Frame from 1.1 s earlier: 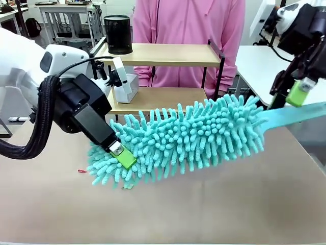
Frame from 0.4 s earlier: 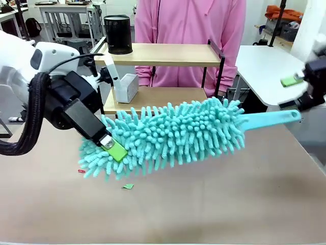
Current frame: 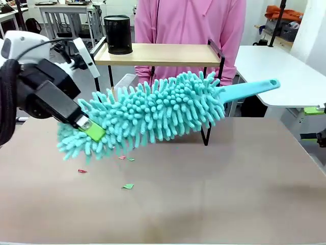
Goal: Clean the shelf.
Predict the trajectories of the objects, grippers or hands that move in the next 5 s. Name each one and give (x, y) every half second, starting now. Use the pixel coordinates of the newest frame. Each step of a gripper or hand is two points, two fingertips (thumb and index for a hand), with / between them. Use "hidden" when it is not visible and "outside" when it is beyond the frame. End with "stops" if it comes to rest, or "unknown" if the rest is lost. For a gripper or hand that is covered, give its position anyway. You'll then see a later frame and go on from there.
turquoise microfiber duster: (155, 114) (35, 32) (17, 34) (25, 58) (26, 64) (26, 62) (28, 63) (43, 49) (92, 24) (130, 27) (134, 28)
hand on the left: outside outside outside (103, 98)/(105, 105) (63, 59)/(66, 74) (52, 46)/(58, 58) (56, 48)/(62, 57) (77, 48)/(82, 55) (114, 57)/(120, 63) (136, 64)/(144, 72) (142, 64)/(149, 73)
robot's left gripper: (103, 137)/(107, 140) (34, 33)/(43, 40) outside (15, 65)/(18, 71) (15, 64)/(18, 70) (14, 64)/(18, 70) (3, 53)/(20, 82) (10, 59)/(27, 89) (46, 96)/(56, 122) (49, 101)/(58, 127) (48, 101)/(58, 127)
robot's right gripper: (300, 136)/(303, 112) (293, 126)/(295, 102) stops

